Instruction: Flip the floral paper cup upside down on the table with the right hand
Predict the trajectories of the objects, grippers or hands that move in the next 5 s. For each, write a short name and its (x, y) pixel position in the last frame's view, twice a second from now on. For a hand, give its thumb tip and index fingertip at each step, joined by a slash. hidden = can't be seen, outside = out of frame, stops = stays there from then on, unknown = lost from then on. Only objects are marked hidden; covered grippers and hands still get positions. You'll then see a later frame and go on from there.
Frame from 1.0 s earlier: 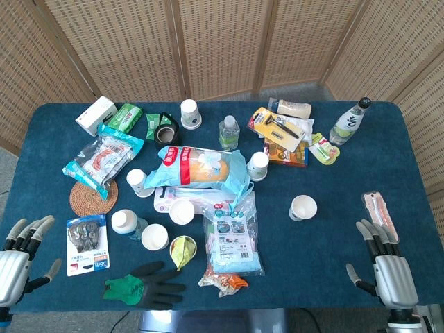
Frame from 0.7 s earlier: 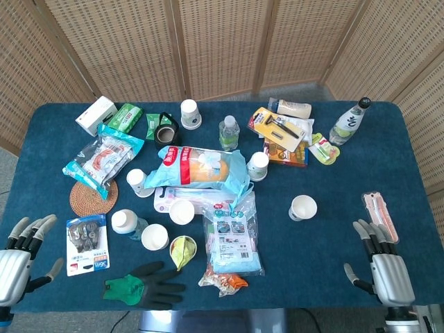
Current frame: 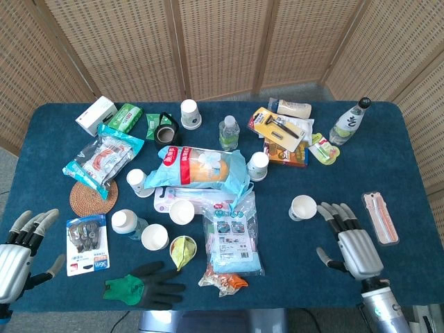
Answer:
floral paper cup: (302, 208) (302, 208) (302, 208) (302, 209) (299, 212) (291, 214) (288, 216) (294, 213) (292, 208) hidden (291, 207)
left robot hand: (63, 256)/(57, 211) (64, 253)/(58, 208) (63, 252)/(57, 207) (61, 252)/(54, 207) (59, 251)/(52, 207) (57, 251)/(51, 207) (57, 252)/(50, 207) (60, 251)/(53, 206) (58, 251)/(52, 207) (56, 253)/(49, 207) (55, 253)/(47, 208)
right robot hand: (318, 249)/(318, 207) (299, 236)/(294, 196) (296, 228)/(290, 190) (296, 222)/(290, 189) (292, 219)/(288, 196) (288, 219)/(284, 196) (288, 220)/(286, 199) (297, 224)/(296, 188) (296, 226)/(285, 191) (284, 226)/(268, 194) (287, 221)/(275, 196)

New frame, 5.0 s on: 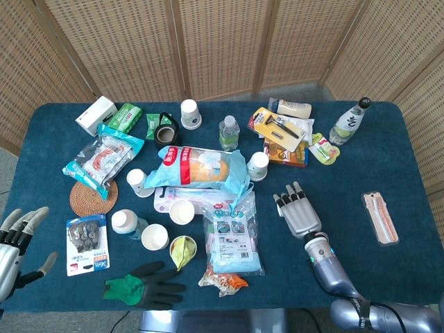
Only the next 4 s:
floral paper cup: (291, 207) (294, 208) (296, 210) (292, 211) (281, 211) (279, 212) (281, 215) stops
right robot hand: (287, 221)/(275, 196) (288, 221)/(277, 197) (289, 221)/(281, 199) (287, 222)/(280, 199) (283, 221)/(270, 195) (285, 223)/(269, 195) (290, 220)/(282, 189) (303, 212)/(302, 177) (336, 217)/(339, 181)

